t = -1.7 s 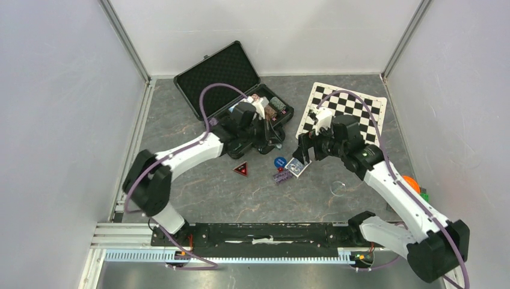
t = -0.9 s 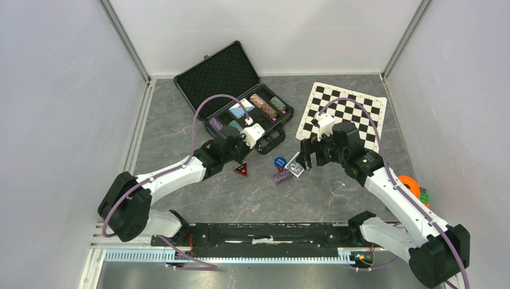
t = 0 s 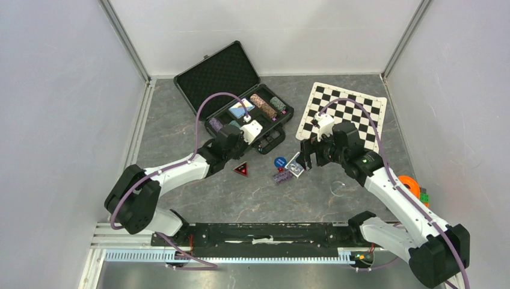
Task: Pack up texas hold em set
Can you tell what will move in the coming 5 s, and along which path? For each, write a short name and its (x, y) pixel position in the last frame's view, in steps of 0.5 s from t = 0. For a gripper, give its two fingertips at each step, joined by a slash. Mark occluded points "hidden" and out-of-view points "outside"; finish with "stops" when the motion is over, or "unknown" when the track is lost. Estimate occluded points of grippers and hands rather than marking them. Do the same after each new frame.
robot's left gripper: (242, 142)/(242, 142) (245, 142)/(245, 142) (245, 144)/(245, 144) (242, 145)/(242, 145) (240, 143)/(240, 143) (240, 142)/(242, 144) (238, 132)/(257, 142) (253, 153)/(269, 162) (273, 165)/(284, 179) (281, 171)/(288, 183) (281, 177)/(285, 183)
robot's right gripper: (297, 159)/(315, 150) (297, 160)/(315, 151) (297, 160)/(315, 151) (297, 160)/(315, 151) (297, 160)/(315, 151) (296, 161)/(314, 151) (292, 171)/(310, 161) (309, 164)/(331, 160) (318, 161)/(342, 161) (324, 158)/(348, 160) (323, 160)/(347, 162)

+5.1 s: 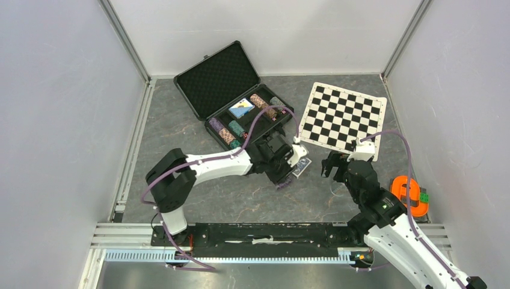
purple poker chip stack: (284, 182) (288, 188) (292, 193) hidden hidden hidden hidden hidden hidden hidden hidden
robot's left gripper: (280, 175)/(284, 180) (278, 154)/(291, 169) (277, 178)/(288, 198) (282, 181)/(290, 198) (287, 185)/(291, 193) (281, 169)/(287, 176) (249, 126)/(258, 125) (218, 106)/(226, 101) (222, 112)/(228, 107) (222, 118)/(228, 112) (222, 118)/(229, 113)
robot's right gripper: (323, 160)/(347, 162) (321, 162)/(344, 163) (329, 158)/(352, 161) (336, 158)/(358, 163) (337, 157)/(360, 163) (338, 158)/(360, 164) (334, 158)/(357, 164) (330, 158)/(352, 163) stops

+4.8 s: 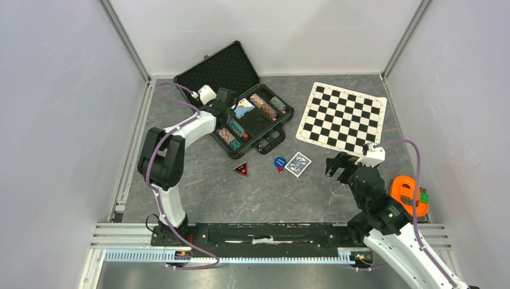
robot's left gripper: (222, 119)/(228, 113) (223, 118)/(229, 113) (223, 119)/(233, 111) (221, 116)/(231, 107) (227, 115)/(234, 110) (246, 128)/(258, 129) (245, 134)/(255, 136) (245, 133)/(256, 135) (261, 141)/(275, 148) (270, 159)/(282, 173) (278, 168)/(285, 181)
robot's right gripper: (328, 158)/(350, 163) (327, 159)/(349, 163) (326, 159)/(348, 163) (326, 159)/(348, 164) (324, 161)/(346, 164) (322, 161)/(344, 165) (322, 161)/(343, 165) (317, 163)/(338, 165) (308, 171)/(329, 168) (312, 167)/(334, 164) (313, 166)/(335, 164)

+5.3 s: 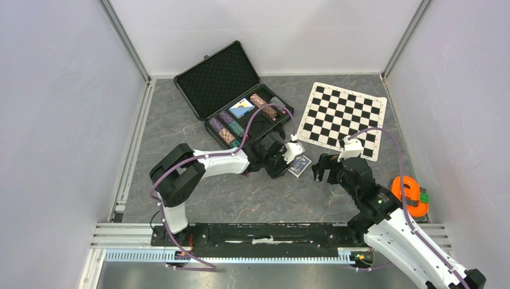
robot's left gripper: (281, 168)/(284, 174) (279, 168)/(281, 173) (280, 166)/(284, 173) (280, 167)/(282, 170) (256, 138)/(259, 140) (245, 136)/(247, 137) (241, 136)/(250, 140) (237, 130)/(258, 136) (255, 142)/(275, 150) (270, 151)/(286, 160) (270, 157)/(284, 166)
robot's right gripper: (313, 166)/(335, 164) (313, 166)/(335, 165) (314, 167)/(336, 166) (315, 167)/(337, 166) (315, 168)/(337, 167) (315, 169)/(337, 168) (314, 170)/(336, 168) (317, 171)/(339, 173) (321, 168)/(344, 172) stops

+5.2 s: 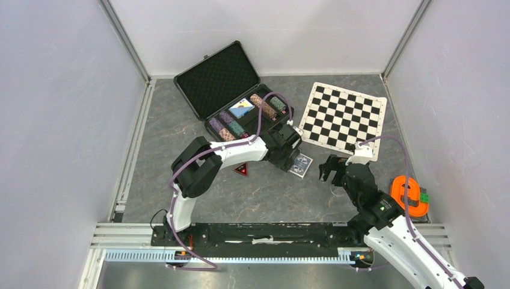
blue round blind button: hidden hidden (280, 162) (280, 162) (278, 162) (271, 142) (260, 127) (259, 126) (257, 126) (257, 126) hidden
robot's left gripper: (272, 159)/(287, 168) (275, 159)/(289, 168) (275, 158)/(289, 166) (277, 158)/(287, 165) (276, 159)/(284, 165) (270, 136)/(279, 141) (256, 118)/(266, 120) (254, 123)/(264, 125) (252, 123)/(264, 125) (253, 124)/(264, 125) (263, 128)/(283, 134)

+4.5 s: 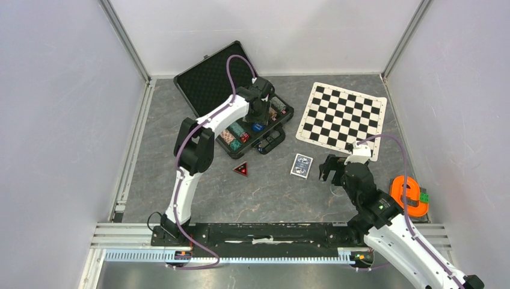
blue patterned card deck: (301, 165) (301, 165) (301, 165) (301, 165) (300, 165) (297, 163) hidden hidden hidden (256, 125) (256, 125)
robot's left gripper: (253, 124)/(264, 125) (265, 129)/(285, 136) (284, 152)/(304, 162) (292, 163)/(311, 172) (293, 164)/(307, 171) (286, 155)/(300, 163) (265, 121)/(277, 131) (254, 113)/(265, 123) (255, 116)/(265, 127) (252, 121)/(261, 131) (248, 118)/(260, 131)
robot's right gripper: (321, 165)/(343, 167) (322, 170)/(345, 172) (330, 166)/(353, 171) (330, 166)/(353, 171) (330, 166)/(353, 171) (328, 166)/(351, 170) (325, 166)/(347, 169) (319, 165)/(342, 167) (315, 162)/(338, 164) stops

